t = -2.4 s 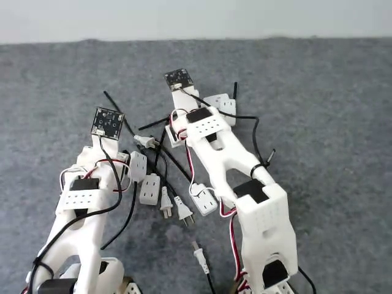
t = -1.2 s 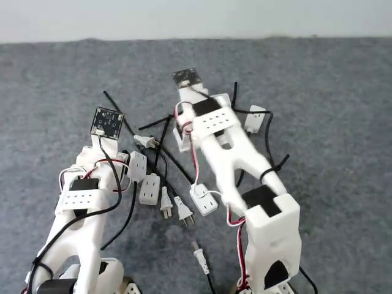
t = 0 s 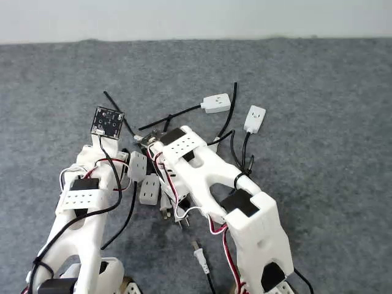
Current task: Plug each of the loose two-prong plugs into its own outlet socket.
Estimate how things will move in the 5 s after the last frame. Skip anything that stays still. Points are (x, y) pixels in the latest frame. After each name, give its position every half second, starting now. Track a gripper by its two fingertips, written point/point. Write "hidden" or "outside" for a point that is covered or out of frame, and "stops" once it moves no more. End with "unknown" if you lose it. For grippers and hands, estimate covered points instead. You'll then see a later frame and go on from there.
white outlet socket with black cord: (198, 192) (199, 191) (203, 168) (208, 138) (225, 171) (241, 203) (274, 104) hidden hidden hidden (324, 86)
right gripper: (189, 203)/(209, 189) (193, 203)/(211, 190) (199, 183)/(220, 167) (206, 158)/(231, 138) (220, 185)/(242, 165) (233, 211)/(253, 192) (266, 130)/(292, 115) (294, 64)/(320, 54) (300, 71)/(324, 61) (308, 83)/(329, 74) (316, 95)/(334, 87)

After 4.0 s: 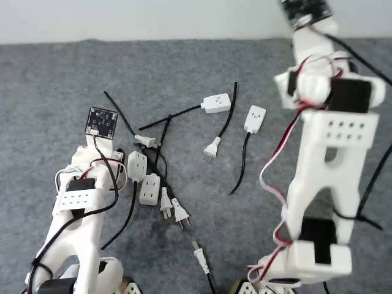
white outlet socket with black cord: hidden hidden (324, 86) (324, 85) (323, 88) (308, 83) (269, 58) (221, 176) (225, 187) (225, 182) (224, 179)
right gripper: (300, 71)/(324, 61) (308, 83)/(329, 74) (316, 95)/(334, 87) (319, 98)/(336, 90) (320, 99)/(336, 89) (306, 96)/(322, 84) (274, 75)/(290, 54) (224, 187)/(233, 169) (228, 198)/(237, 182) (228, 193)/(237, 178) (226, 191)/(236, 175)

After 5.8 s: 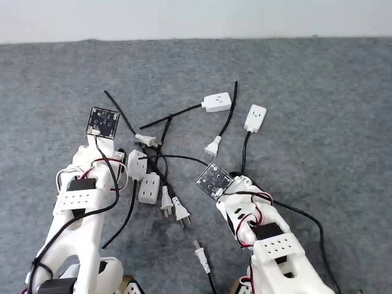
left gripper: (101, 158)/(121, 149) (102, 159)/(121, 150) (102, 160)/(122, 152) (103, 160)/(123, 152) (111, 163)/(129, 157) stops

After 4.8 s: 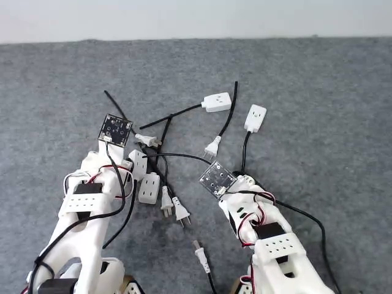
left gripper: (111, 164)/(130, 159) (112, 163)/(130, 159) (114, 162)/(132, 159) (119, 158)/(137, 160) (120, 154)/(137, 159) (119, 157)/(137, 163) (121, 160)/(140, 166) (129, 164)/(147, 171) (138, 169)/(155, 177) (139, 175)/(157, 184) (136, 182)/(154, 193)
right gripper: (225, 186)/(235, 171) (225, 186)/(238, 166) (224, 186)/(238, 168) (223, 187)/(237, 169) (219, 185)/(233, 167) (218, 185)/(232, 165) (212, 190)/(226, 171) (212, 188)/(230, 171) (214, 184)/(237, 170) (216, 192)/(241, 178) (218, 207)/(243, 194)

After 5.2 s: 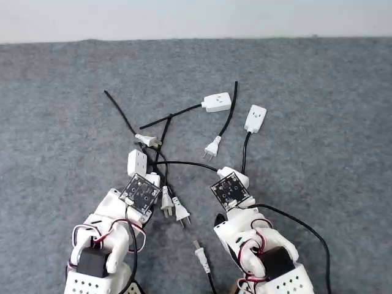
left gripper: (135, 185)/(153, 196) (119, 167)/(143, 175) (111, 164)/(140, 171) (112, 167)/(140, 173) (112, 171)/(140, 175) stops
right gripper: (219, 213)/(243, 200) (238, 197)/(263, 182) (246, 194)/(271, 179) (241, 194)/(266, 180) (237, 185)/(260, 173) (249, 146)/(274, 137) (235, 152)/(257, 144) (210, 153)/(233, 149) (192, 152)/(217, 151) (194, 152)/(219, 151) (207, 143)/(232, 144)

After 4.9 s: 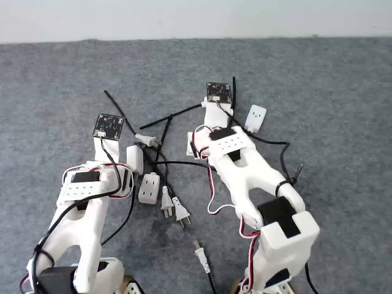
white two-prong plug with black cord: (225, 127) hidden (226, 127) hidden hidden hidden (258, 76) (264, 73) (239, 75) (195, 77) (183, 91)
left gripper: (110, 170)/(137, 173) (110, 170)/(137, 173) (110, 170)/(137, 173) (110, 170)/(137, 173) (110, 170)/(137, 173) (110, 170)/(137, 173) (110, 170)/(137, 173) (110, 169)/(138, 173) (138, 178)/(162, 190) (181, 194)/(200, 218) (167, 179)/(189, 199)
right gripper: (206, 145)/(231, 146) (214, 140)/(238, 142) (221, 142)/(242, 145) (220, 142)/(236, 144) (225, 146)/(236, 148) (242, 131)/(252, 130) (261, 113)/(272, 109) (264, 117)/(279, 112) (243, 121)/(259, 115) (207, 125)/(225, 118) (198, 136)/(213, 127)

